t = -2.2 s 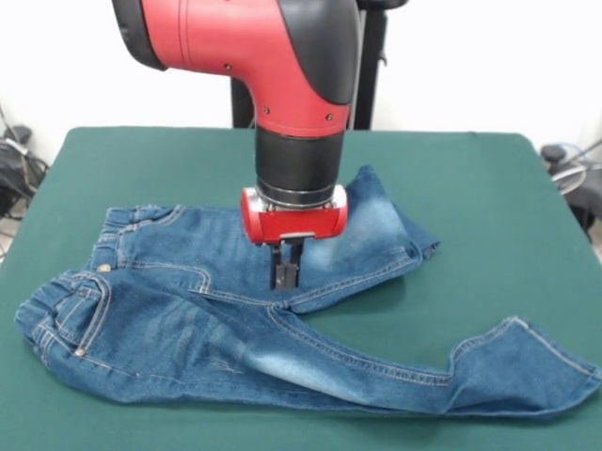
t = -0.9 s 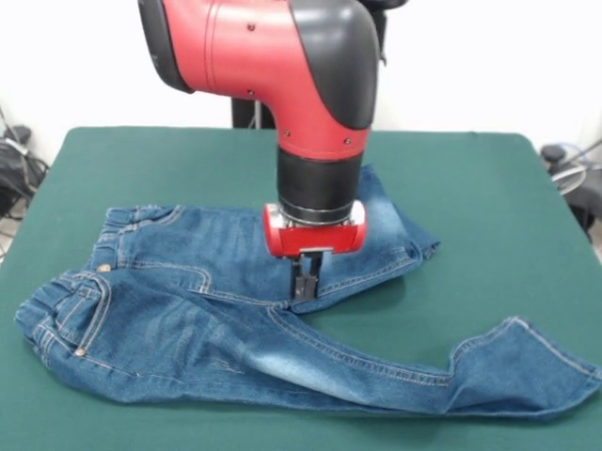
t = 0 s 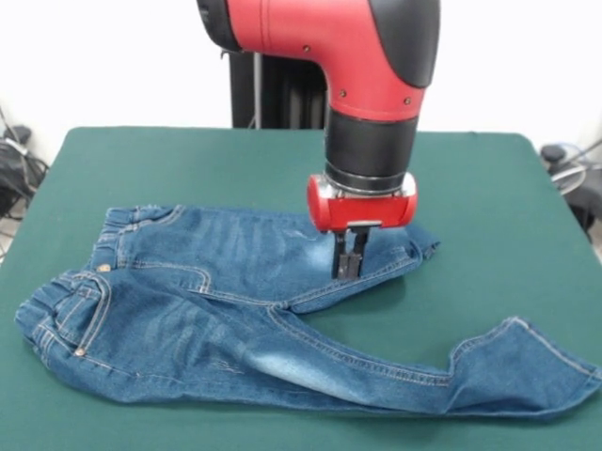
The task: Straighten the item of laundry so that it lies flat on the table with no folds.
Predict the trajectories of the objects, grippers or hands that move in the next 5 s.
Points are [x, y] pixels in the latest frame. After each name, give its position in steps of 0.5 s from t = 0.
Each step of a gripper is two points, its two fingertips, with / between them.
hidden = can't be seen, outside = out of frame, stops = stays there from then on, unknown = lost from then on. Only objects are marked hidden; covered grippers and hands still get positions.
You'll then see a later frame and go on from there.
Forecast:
gripper: [351, 278]/[351, 278] [352, 270]/[352, 270] [350, 260]/[350, 260] [374, 237]/[374, 237] [384, 215]/[384, 215] [383, 219]/[383, 219] [393, 223]/[393, 223] [403, 211]/[403, 211] [393, 204]/[393, 204] [400, 207]/[400, 207] [429, 206]/[429, 206]

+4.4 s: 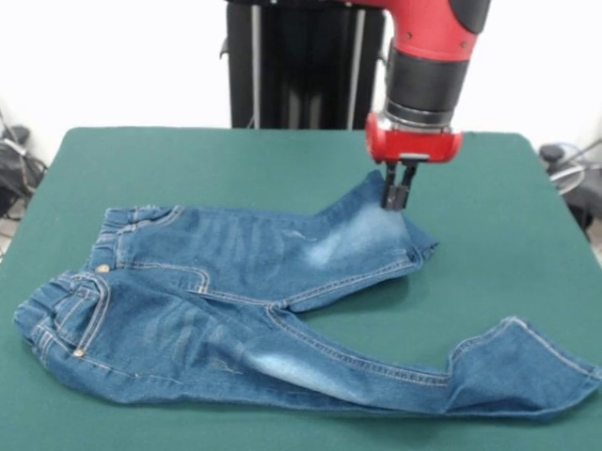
gripper: [399, 207]/[399, 207] [428, 206]/[428, 206] [425, 212]/[425, 212] [399, 226]/[399, 226] [398, 228]/[398, 228] [413, 221]/[413, 221] [407, 220]/[407, 220] [393, 226]/[393, 226] [394, 228]/[394, 228] [397, 229]/[397, 229] [414, 231]/[414, 231]

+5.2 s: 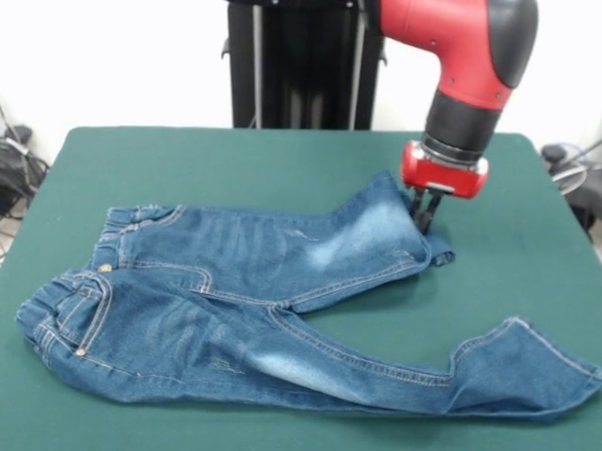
gripper: [420, 231]/[420, 231] [441, 230]/[441, 230] [464, 227]/[464, 227] [487, 218]/[487, 218] [490, 216]/[490, 216] [493, 202]/[493, 202] [480, 197]/[480, 197] [413, 207]/[413, 207] [401, 212]/[401, 212] stops

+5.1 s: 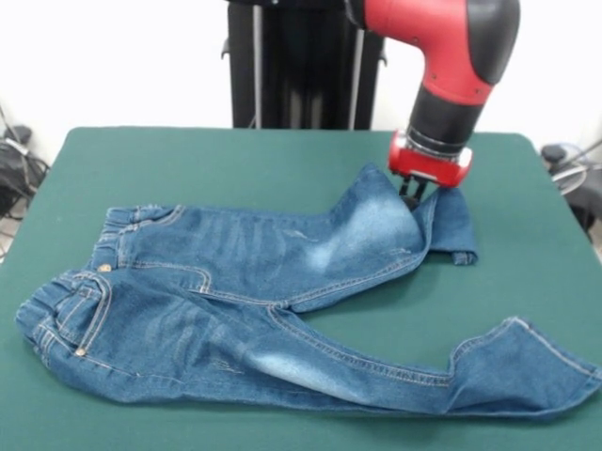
gripper: [402, 215]/[402, 215] [425, 211]/[425, 211] [419, 212]/[419, 212] [416, 216]/[416, 216] [424, 221]/[424, 221] [432, 242]/[432, 242] [427, 251]/[427, 251] [430, 251]/[430, 251] [485, 242]/[485, 242] [509, 228]/[509, 228] [403, 239]/[403, 239]

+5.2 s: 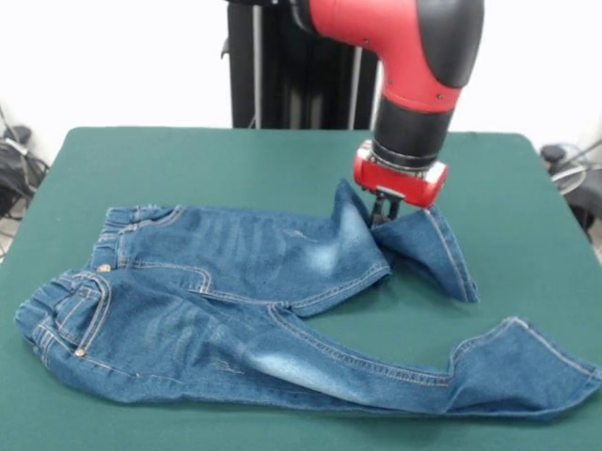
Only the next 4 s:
gripper: [387, 237]/[387, 237] [394, 235]/[394, 235] [449, 220]/[449, 220] [486, 207]/[486, 207] [458, 212]/[458, 212] [438, 212]/[438, 212] [457, 189]/[457, 189] [462, 180]/[462, 180] [434, 198]/[434, 198]

